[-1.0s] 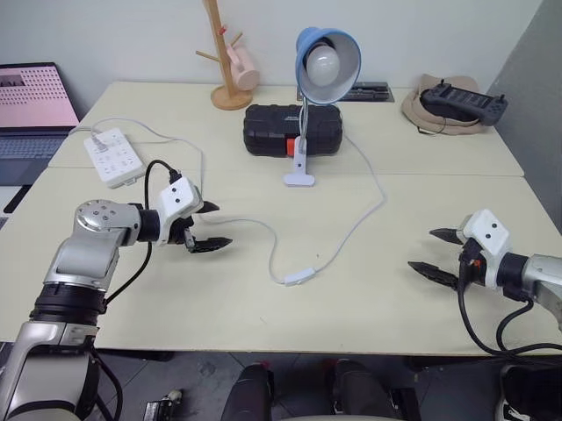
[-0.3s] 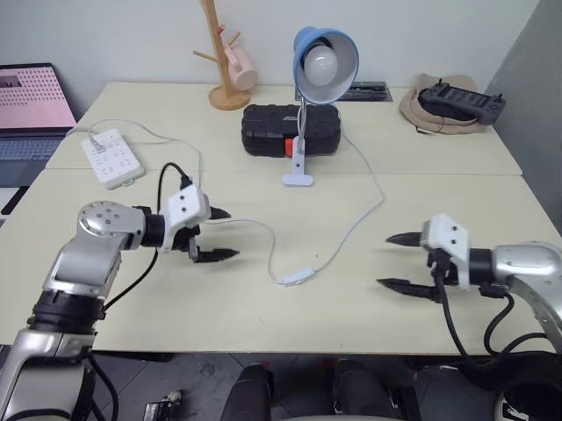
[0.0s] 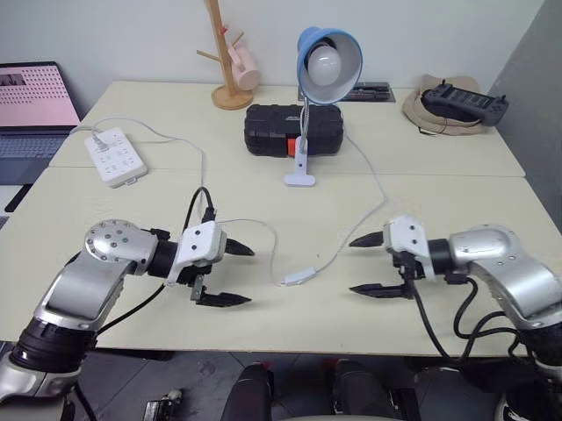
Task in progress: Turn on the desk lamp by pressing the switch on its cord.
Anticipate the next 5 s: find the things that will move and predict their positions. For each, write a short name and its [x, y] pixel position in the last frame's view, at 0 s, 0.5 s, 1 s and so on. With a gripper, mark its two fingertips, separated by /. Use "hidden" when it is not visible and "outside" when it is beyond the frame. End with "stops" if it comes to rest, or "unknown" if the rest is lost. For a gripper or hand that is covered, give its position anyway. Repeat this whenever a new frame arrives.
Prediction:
white inline cord switch: [299, 277] [299, 277] [299, 277] [303, 261] [313, 239] [325, 184] [320, 184] stops
left gripper: [256, 254]/[251, 300] [246, 255]/[246, 301] [246, 257]/[245, 303] [244, 236]/[250, 276] [241, 214]/[256, 244] [300, 191]/[306, 192] [316, 175]/[320, 177] [319, 173]/[320, 176] [317, 175]/[319, 178] [315, 178]/[317, 180] [310, 184]/[313, 186]
right gripper: [349, 245]/[349, 289] [316, 251]/[321, 291] [310, 261]/[315, 287] [317, 252]/[318, 269] [330, 236]/[326, 245] [338, 191]/[336, 194] [332, 191]/[330, 194] stops

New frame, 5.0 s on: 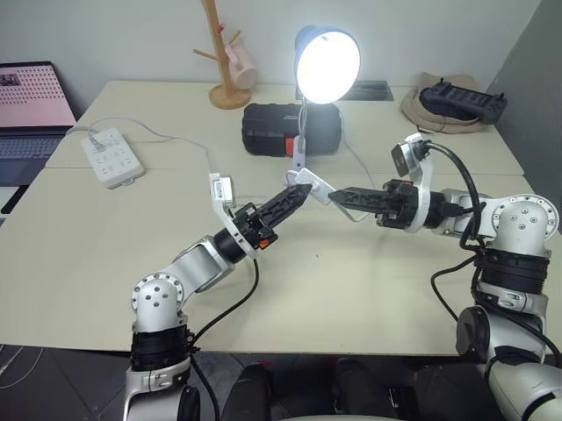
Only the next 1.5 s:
white inline cord switch: [316, 187] [320, 185] [319, 232] [318, 245]
left gripper: [310, 184]/[313, 186] [266, 225]/[270, 228] [236, 203]/[255, 231] [240, 203]/[255, 235]
right gripper: [329, 194]/[328, 196] [331, 191]/[329, 195] [332, 229]/[328, 238] [331, 240]/[328, 258]

